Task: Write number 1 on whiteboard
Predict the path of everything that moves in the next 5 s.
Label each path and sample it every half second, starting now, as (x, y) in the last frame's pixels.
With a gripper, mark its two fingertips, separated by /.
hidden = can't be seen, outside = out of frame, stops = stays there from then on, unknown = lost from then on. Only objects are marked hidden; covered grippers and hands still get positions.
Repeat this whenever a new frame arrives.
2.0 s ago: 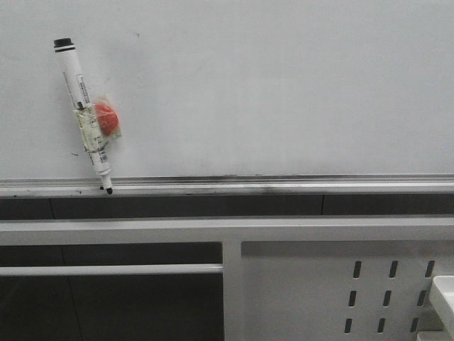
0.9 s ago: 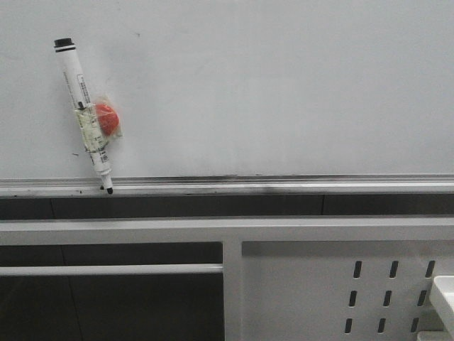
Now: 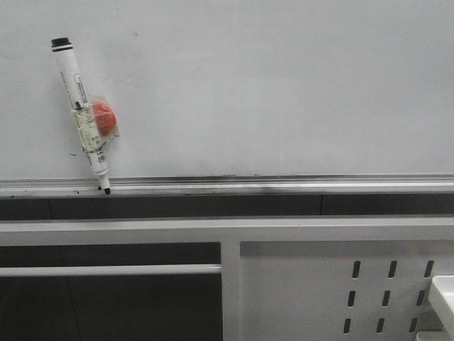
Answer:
white marker with taped red magnet: (86, 114) (86, 114) (86, 114) (86, 114) (86, 114) (97, 114) (131, 110) (170, 104) (193, 100) (194, 102) (212, 98)
left gripper: outside outside outside (91, 173)/(62, 167) (128, 160)/(78, 148) (133, 168)/(105, 161) (144, 168)/(124, 154) (158, 165)/(140, 140) (167, 163)/(150, 132) (165, 159)/(147, 122) (140, 132)/(119, 79)
right gripper: outside outside outside outside outside outside outside outside (178, 80)/(205, 74) (181, 80)/(202, 76) (203, 73)/(223, 71)

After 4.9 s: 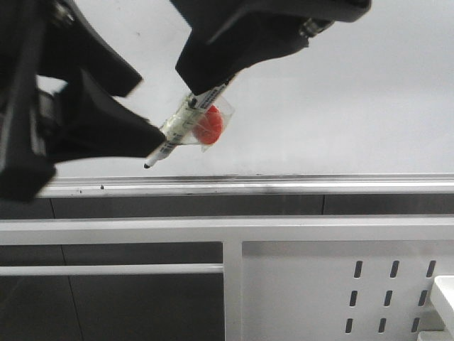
white marker with taped red magnet: (199, 104) (264, 77) (329, 37) (329, 5) (295, 49) (268, 84) (242, 89) (185, 63) (182, 55) (184, 58) (171, 61)
left gripper: (160, 141)/(135, 82) (61, 95)/(51, 66) outside outside outside outside (2, 27)/(0, 6) (148, 117)/(130, 77) (173, 129)/(152, 87) (171, 125)/(151, 94) (161, 130)/(139, 101)
right gripper: (188, 80)/(208, 77) (264, 46)/(283, 48) outside outside (284, 58)/(301, 59) (266, 58)/(284, 59) (236, 60)/(255, 59) (172, 27)/(196, 25) (172, 16)/(196, 13) stops

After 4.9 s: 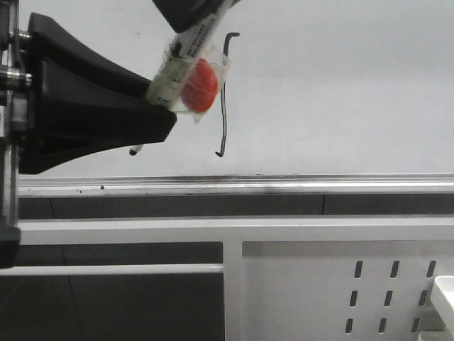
white marker with taped red magnet: (184, 58) (116, 72) (72, 100) (27, 127) (44, 117) (73, 101) (87, 101) (87, 101) (86, 98) stops
left gripper: (172, 126)/(151, 94) (119, 146)/(93, 126) (82, 160)/(59, 148) (44, 175)/(25, 170) (63, 161)/(43, 157) (93, 144)/(71, 140) (107, 141)/(85, 139) (108, 141)/(86, 139) (112, 135)/(74, 126) (112, 137)/(58, 123) (84, 146)/(42, 136)

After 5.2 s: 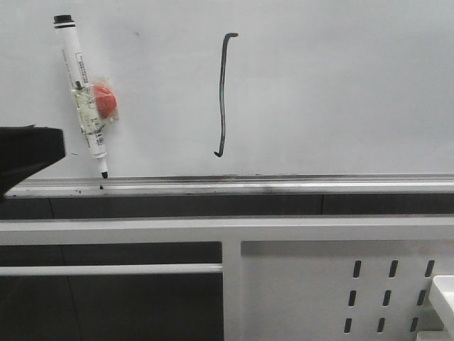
white marker with taped red magnet: (84, 94) (84, 94) (84, 94) (84, 94) (84, 94) (84, 94) (82, 96) (79, 98) stops
left gripper: (62, 143)/(33, 136) (26, 131)/(6, 126) (103, 43)/(77, 25) outside outside outside outside outside outside outside outside

